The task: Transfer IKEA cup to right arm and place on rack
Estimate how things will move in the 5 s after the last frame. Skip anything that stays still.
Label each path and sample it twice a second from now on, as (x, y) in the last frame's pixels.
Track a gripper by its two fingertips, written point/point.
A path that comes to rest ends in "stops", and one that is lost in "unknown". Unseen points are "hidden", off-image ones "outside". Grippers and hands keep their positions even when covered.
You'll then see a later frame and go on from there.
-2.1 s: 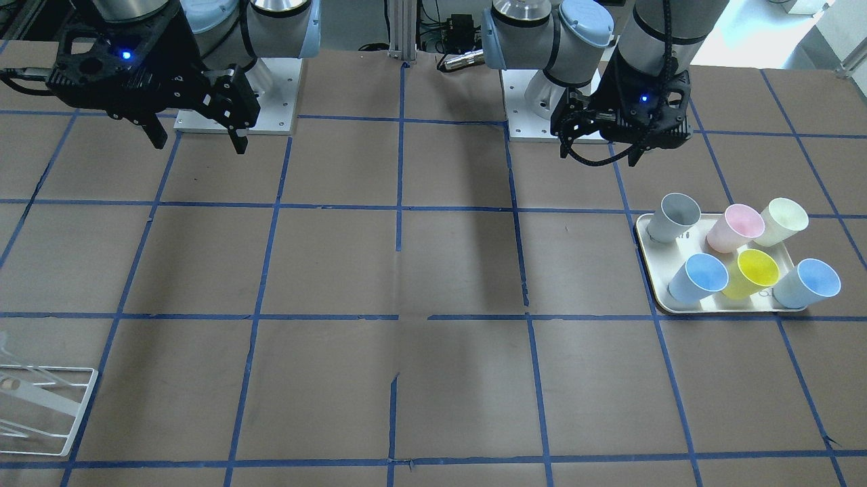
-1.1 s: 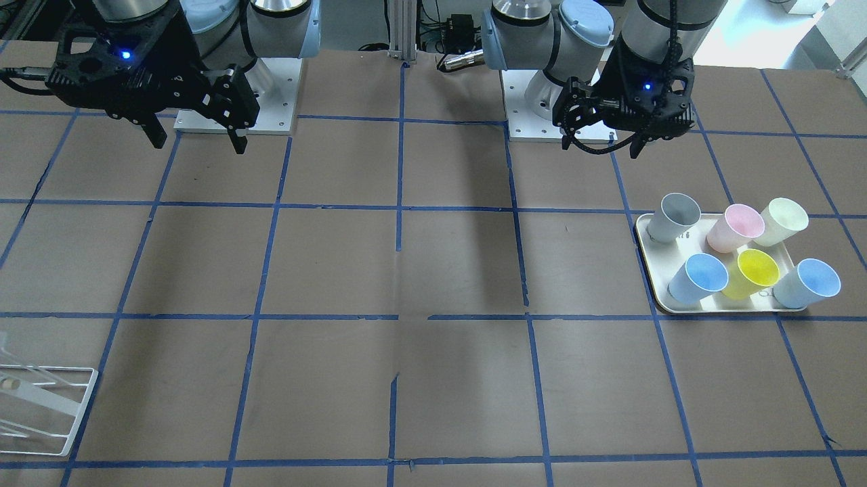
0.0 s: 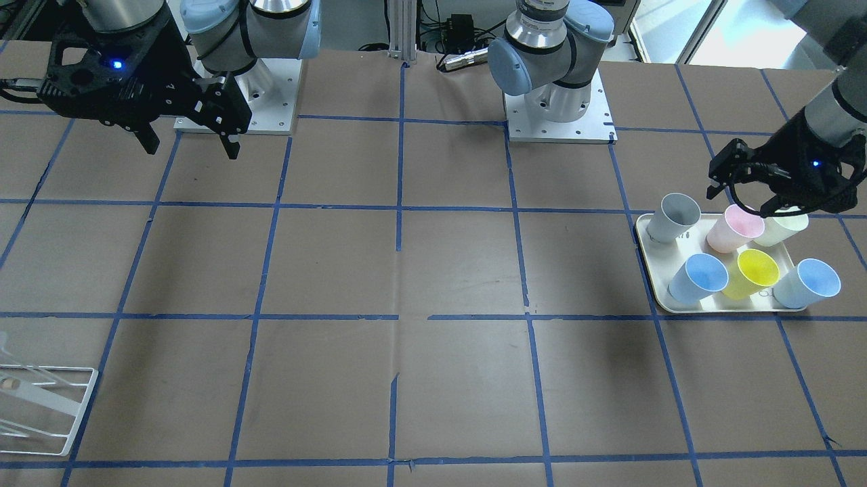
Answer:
light blue plastic cup: (698, 279) (698, 279) (698, 279) (698, 279) (698, 279) (693, 272) (687, 265) (681, 257) (630, 218) (562, 165) (493, 126)
robot's left gripper: (761, 214)/(708, 196) (749, 248)/(710, 232) (738, 270)/(711, 257) (738, 285)/(711, 271) (737, 287)/(712, 274) (731, 288)/(707, 275) (716, 283)/(711, 280) (707, 269)/(706, 268) (665, 229)/(664, 229) (586, 178)/(586, 177) (507, 124)/(507, 124)
robot's right gripper: (232, 154)/(160, 149) (204, 154)/(131, 151) (125, 153)/(49, 154) (76, 146)/(10, 155) (111, 133)/(65, 149) (156, 114)/(131, 133) (180, 99)/(176, 115) (182, 98)/(193, 112) (184, 108)/(204, 124) (221, 115)/(244, 135) (260, 103)/(280, 129)

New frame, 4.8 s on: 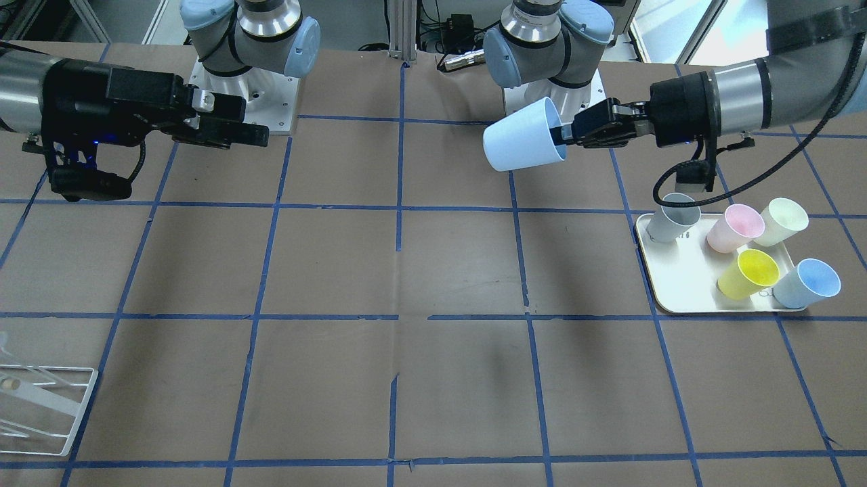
light blue plastic cup: (524, 137) (455, 113) (400, 98) (364, 91) (363, 93) (363, 94) (364, 94) (358, 102) (329, 130) (299, 157) (256, 189)
robot's left gripper: (543, 143)/(543, 142) (462, 110)/(462, 109) (416, 106)/(416, 105) (380, 99)/(380, 98) (379, 101)/(379, 101) (379, 102)/(379, 102) (379, 103)/(379, 103) (392, 109)/(394, 92) (445, 122)/(450, 101) (522, 152)/(490, 134) (633, 158)/(579, 155)
robot's right gripper: (247, 110)/(268, 134) (266, 101)/(286, 124) (296, 96)/(310, 116) (326, 101)/(343, 115) (324, 103)/(344, 115) (332, 103)/(348, 113) (338, 106)/(351, 113) (336, 108)/(349, 115) (315, 116)/(330, 125) (299, 127)/(302, 142) (251, 192)/(232, 199)

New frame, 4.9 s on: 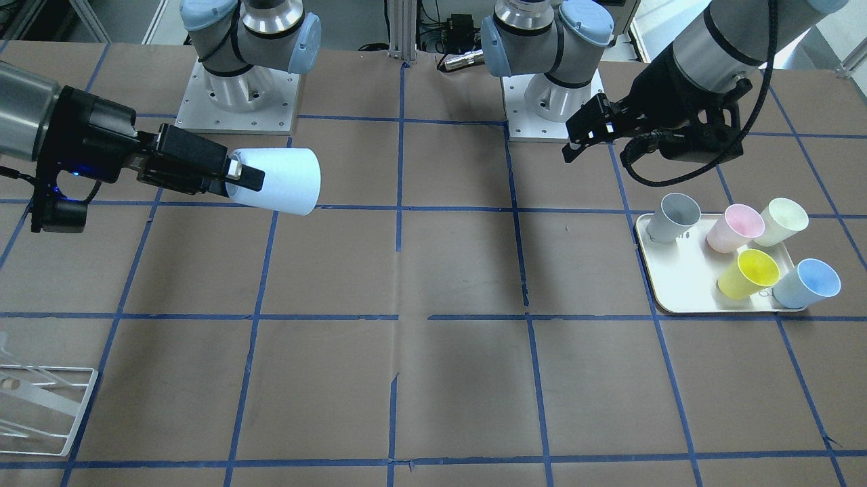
light blue plastic cup: (275, 180) (167, 232) (83, 276) (50, 302) (18, 327) (13, 338) (16, 344) (19, 348) stops
robot's left gripper: (618, 162)/(566, 157) (644, 152)/(581, 150) (620, 152)/(558, 146) (620, 154)/(559, 146) (620, 150)/(559, 146) (620, 152)/(559, 148) (624, 157)/(562, 153) stops
robot's right gripper: (262, 181)/(246, 190) (174, 235)/(138, 236) (59, 281)/(7, 276) outside (2, 327)/outside (7, 339)/outside (9, 344)/outside (19, 329)/outside (122, 270)/(48, 267) (245, 200)/(173, 197) (294, 170)/(226, 167)

